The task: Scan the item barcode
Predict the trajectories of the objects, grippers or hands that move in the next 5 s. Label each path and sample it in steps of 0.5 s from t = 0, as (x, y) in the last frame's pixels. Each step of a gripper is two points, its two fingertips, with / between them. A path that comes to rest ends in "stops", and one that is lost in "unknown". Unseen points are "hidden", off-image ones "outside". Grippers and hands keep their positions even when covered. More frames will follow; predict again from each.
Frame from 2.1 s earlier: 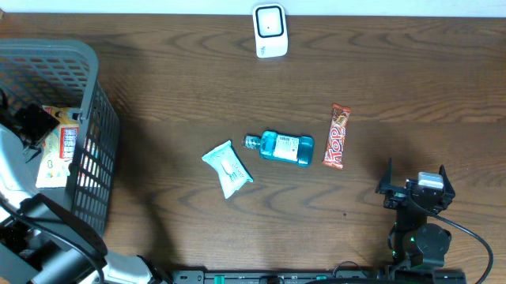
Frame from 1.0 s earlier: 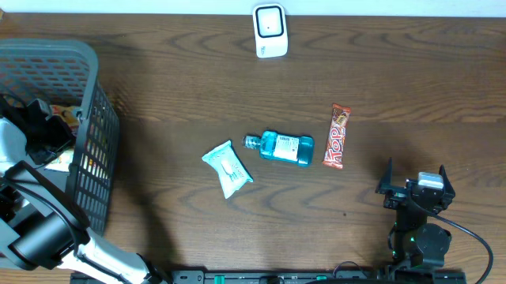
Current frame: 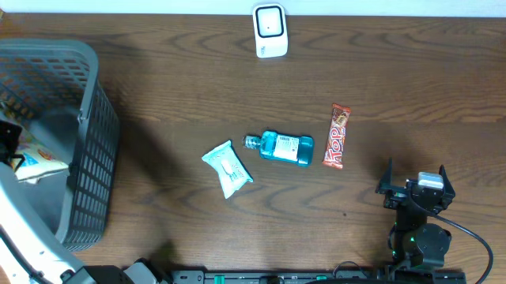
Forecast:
yellow snack bag: (25, 148) (17, 136) (123, 63) (265, 122) (286, 173) (293, 175) (290, 156) (287, 149) stops
teal mouthwash bottle: (280, 148) (280, 148) (280, 148) (280, 148) hidden hidden (268, 133) stops
red TOP candy bar: (337, 136) (337, 136) (337, 136) (337, 136) (337, 136) (337, 136) (339, 129) (341, 125) stops
robot's left gripper: outside outside (124, 68)/(125, 67) (274, 123)/(275, 124) (286, 174)/(287, 175) (292, 174)/(293, 175) (287, 147)/(288, 147) (275, 137)/(289, 143) (224, 73)/(264, 80) (13, 138)/(38, 98) outside/(5, 133)

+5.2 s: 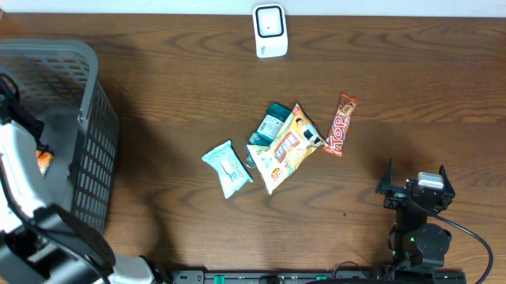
small orange packet: (36, 165) (36, 165) hidden hidden hidden hidden hidden hidden hidden (101, 76) (169, 99)
robot's left gripper: (7, 172)/(19, 140) (19, 170)/(32, 141) (27, 171)/(40, 145) (37, 161)/(37, 160) (25, 177)/(40, 156) (28, 174)/(32, 167) (29, 173)/(30, 172) (50, 154)/(51, 153) (12, 104)/(14, 101) (167, 69)/(169, 68) (220, 105)/(222, 105)

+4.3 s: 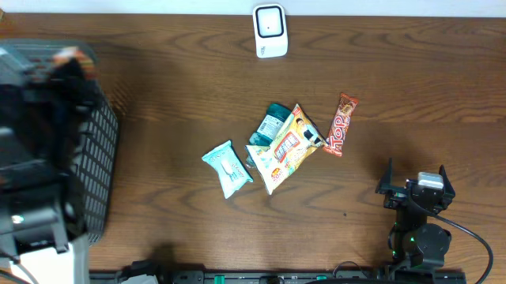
small orange packet: (74, 66) (142, 90) (209, 113) (236, 122) stops
robot's left gripper: (80, 64)/(82, 62) (213, 90)/(216, 90) (225, 116)/(239, 113) (213, 70)/(254, 69) (84, 15)/(160, 16) (12, 72)/(102, 65) (16, 132)/(101, 142) (9, 210)/(98, 232) outside (2, 280)/outside outside/(43, 187)
robot's right gripper: (392, 158)/(438, 166) (392, 158)/(438, 166) (392, 158)/(438, 166) (391, 158)/(438, 166) (391, 158)/(438, 166) (392, 158)/(438, 166) (378, 158)/(421, 162) (338, 178)/(351, 173) (332, 186)/(340, 180) (328, 193)/(337, 182) (329, 184)/(340, 181)

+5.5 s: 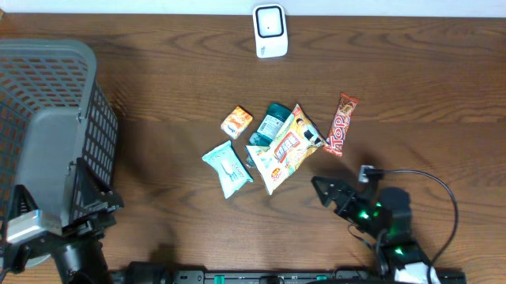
yellow snack bag: (287, 149) (285, 148) (285, 153) (299, 174) (311, 186) (311, 186) (311, 186) (311, 186) (308, 184) (289, 169) (253, 154)
robot's left gripper: (23, 184)/(80, 159) (33, 194)/(88, 169) (35, 199)/(89, 174) stops
robot's right gripper: (312, 179)/(328, 191) (279, 147)/(300, 163) (292, 154)/(292, 154) (321, 175)/(321, 175) (322, 171)/(339, 179) (309, 175)/(336, 184) (295, 157)/(329, 170) (293, 163)/(322, 175) (305, 174)/(308, 175) (275, 151)/(275, 151) (245, 145)/(245, 145)

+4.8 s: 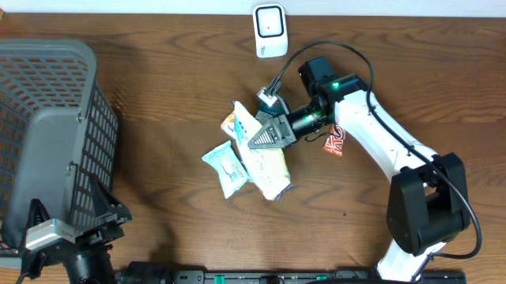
yellow snack bag: (261, 151) (238, 158) (236, 152) (248, 148) (253, 145) (276, 129) (288, 75) (279, 46) (269, 22) (290, 28) (360, 66)
robot's right gripper: (250, 145)/(250, 145) (230, 156)/(230, 156) (229, 147)/(229, 147) (236, 136)/(236, 136) (237, 132)/(237, 132) (277, 128)/(277, 128) (285, 61)/(285, 61) outside (250, 2)/(250, 2) (238, 8)/(238, 8) (309, 23)/(309, 23)

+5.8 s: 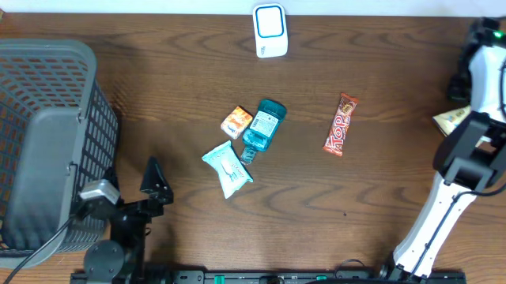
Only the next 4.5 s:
red TOP candy bar: (341, 125) (341, 125) (341, 125) (341, 125) (342, 125) (344, 125) (343, 125) (315, 128) (308, 129) (308, 129)
robot's left gripper: (114, 168)/(152, 158) (122, 171)/(159, 160) (124, 175)/(161, 164) (129, 189)/(167, 178) (134, 214)/(171, 202) stops
robot's right gripper: (477, 105)/(477, 105) (464, 87)/(504, 105) (405, 48)/(441, 69) (329, 101)/(358, 108) (335, 121)/(354, 127) (333, 118)/(352, 125) (338, 123)/(351, 126) (303, 132)/(316, 131) (289, 131)/(314, 123) (294, 133)/(312, 131)

